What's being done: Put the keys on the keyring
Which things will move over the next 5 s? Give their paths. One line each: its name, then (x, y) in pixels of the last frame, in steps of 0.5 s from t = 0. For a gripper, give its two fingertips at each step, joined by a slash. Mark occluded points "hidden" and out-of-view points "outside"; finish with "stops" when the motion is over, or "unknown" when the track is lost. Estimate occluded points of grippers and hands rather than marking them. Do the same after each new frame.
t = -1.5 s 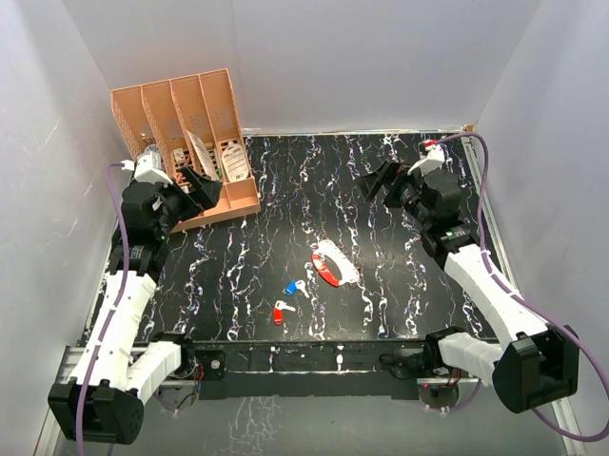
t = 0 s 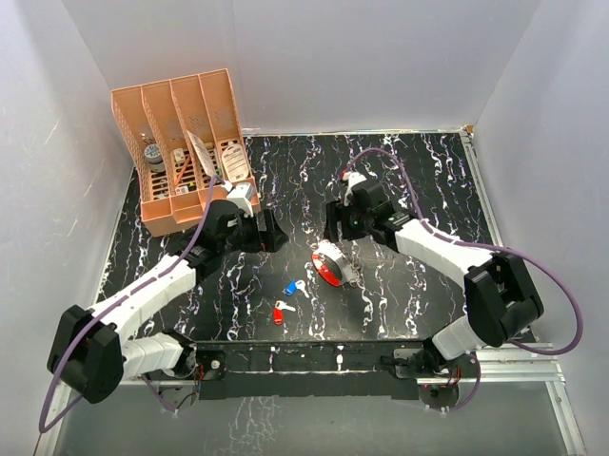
metal keyring plate with red handle: (335, 263) (335, 263) (335, 263) (335, 263) (335, 263) (334, 260) (333, 255) (331, 251) (325, 240) (320, 234) (315, 231)
robot's left gripper: (260, 236)/(287, 237) (246, 228)/(276, 225) (245, 230)/(275, 226) (245, 234)/(275, 230) (243, 236)/(273, 231) (242, 236)/(272, 231) (244, 239)/(274, 234) (250, 234)/(278, 229) (256, 228)/(283, 223) (259, 221)/(285, 218) (275, 216)/(298, 216)
robot's right gripper: (325, 234)/(345, 230) (309, 255)/(322, 249) (317, 249)/(331, 244) (325, 238)/(338, 235) (321, 239)/(330, 238) (324, 238)/(325, 238) (325, 226)/(326, 226) (329, 218)/(330, 218) (327, 216)/(328, 216) (321, 205)/(322, 205) (319, 202)/(320, 202)

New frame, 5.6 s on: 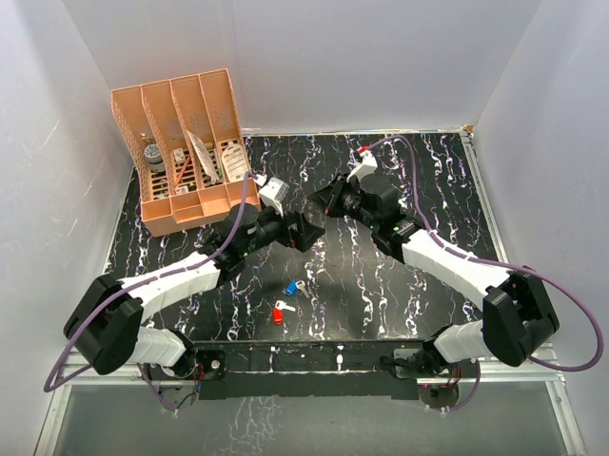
metal keyring plate with red handle: (310, 226) (308, 226) (303, 225) (296, 220) (297, 225) (300, 227) (301, 228) (300, 228) (295, 224) (288, 214) (288, 215)
robot's left gripper: (299, 217)/(324, 229) (295, 215)/(307, 220) (299, 218)/(301, 219) (290, 219)/(292, 221) (292, 225)/(293, 226) (291, 223)/(292, 224) (293, 226)/(294, 227) (290, 227)/(291, 228) (288, 221)/(290, 221) (279, 213)/(280, 213) (279, 213)/(281, 213)
robot's right gripper: (309, 195)/(310, 196) (311, 196)/(312, 197) (310, 194)/(319, 195) (316, 195)/(336, 193) (322, 206)/(340, 203) (327, 212)/(344, 207) (318, 225)/(331, 214) (319, 223)/(329, 214) (319, 216)/(331, 210) (321, 225)/(335, 221) (308, 230)/(324, 222)

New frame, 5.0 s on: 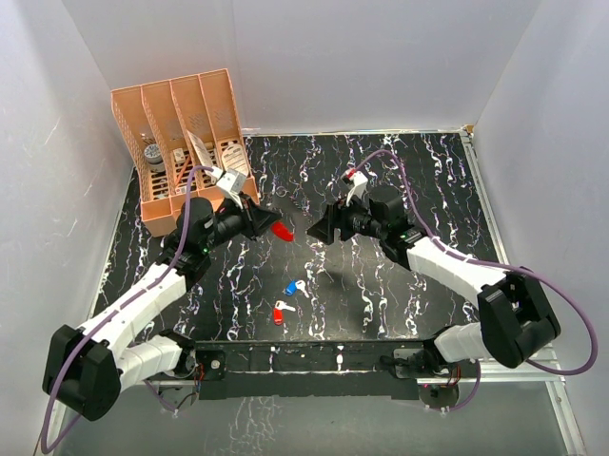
metal keyring plate with red handle: (288, 215) (296, 227) (298, 236) (306, 239) (303, 228) (297, 212) (296, 200) (310, 207) (315, 211) (325, 217) (331, 221)
robot's left gripper: (280, 213)/(281, 214) (289, 225)/(291, 226) (290, 232)/(291, 233) (296, 234)/(296, 235) (292, 227)/(292, 227) (285, 213)/(285, 212) (285, 199)/(285, 199) (301, 207)/(302, 207) (292, 221)/(295, 216) (273, 213)/(278, 207) (284, 227)/(288, 219)
robot's right gripper: (308, 230)/(323, 222) (306, 227)/(319, 214) (308, 219)/(318, 207) (305, 219)/(314, 210) (323, 217)/(331, 211) (323, 225)/(329, 221) (316, 222)/(318, 222) (316, 207)/(316, 208) (320, 205)/(320, 205) (335, 200)/(336, 200) (335, 217)/(336, 216)

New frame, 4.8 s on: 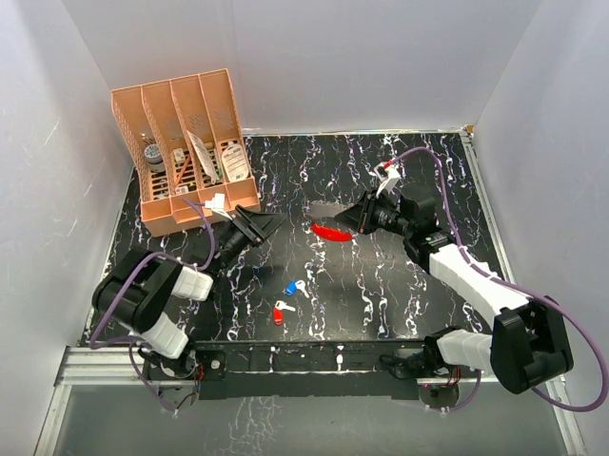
metal keyring plate with red handle: (331, 220) (328, 222) (324, 224) (322, 226) (321, 226) (320, 227) (320, 226) (321, 225) (319, 220) (315, 212) (317, 213)
robot's left gripper: (281, 220)/(286, 213) (287, 228)/(291, 219) (290, 222)/(293, 213) (292, 213)/(294, 204) (303, 213)/(304, 205) (303, 213)/(304, 205) (303, 214)/(303, 206) (299, 220)/(301, 212) (296, 222)/(299, 215) (302, 205)/(303, 202) (307, 197)/(307, 197)
robot's right gripper: (335, 216)/(337, 216) (333, 219)/(334, 218) (328, 219)/(329, 219) (326, 221)/(326, 221) (324, 220)/(324, 219) (323, 222)/(324, 222) (323, 222)/(324, 221) (324, 221)/(324, 221) (324, 216)/(325, 216) (321, 208)/(322, 207) (319, 207)/(325, 205)

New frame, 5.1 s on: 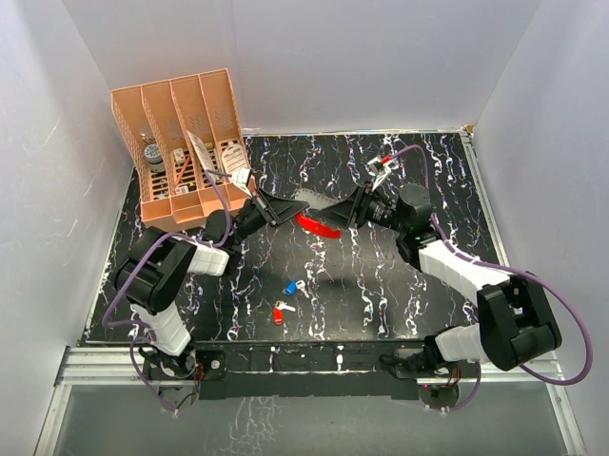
metal keyring plate with red handle: (318, 213) (323, 235) (326, 244) (334, 247) (334, 251) (337, 250) (341, 252) (345, 257) (347, 262) (343, 264) (340, 265)
robot's left gripper: (308, 202)/(308, 202) (314, 220)/(314, 220) (318, 228)/(318, 228) (326, 229)/(326, 229) (328, 232)/(328, 231) (319, 240)/(318, 236) (301, 227)/(302, 221) (301, 225)/(301, 220) (299, 225)/(301, 222) (292, 232)/(299, 230) (290, 237)/(298, 234)
robot's right gripper: (318, 211)/(326, 208) (321, 220)/(326, 216) (319, 222)/(321, 219) (319, 222)/(320, 220) (319, 221)/(320, 220) (322, 223)/(323, 223) (335, 216)/(336, 215) (334, 238)/(335, 237) (327, 245)/(328, 243) (324, 254)/(325, 252) (321, 260)/(321, 257)

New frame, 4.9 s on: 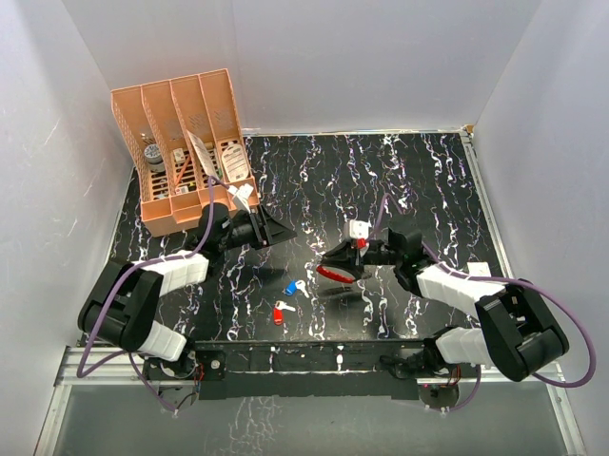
metal keyring plate with red handle: (341, 266) (337, 261) (337, 253) (334, 250) (332, 251) (330, 252) (328, 253) (323, 246) (316, 244) stops
robot's left gripper: (288, 237)/(297, 233) (306, 237)/(312, 234) (302, 235)/(306, 229) (309, 235)/(310, 224) (304, 230)/(309, 221) (285, 229)/(294, 229) (287, 226)/(296, 228) (293, 231)/(302, 233) (305, 237)/(309, 237) (308, 233)/(309, 233) (307, 231)/(307, 231)
robot's right gripper: (321, 260)/(321, 257) (315, 247)/(316, 245) (320, 232)/(321, 230) (317, 229)/(318, 228) (308, 221)/(309, 220) (311, 226)/(312, 225) (310, 230)/(311, 228) (306, 217)/(306, 216) (303, 216)/(303, 215) (300, 212)/(301, 211) (299, 206)/(311, 200)

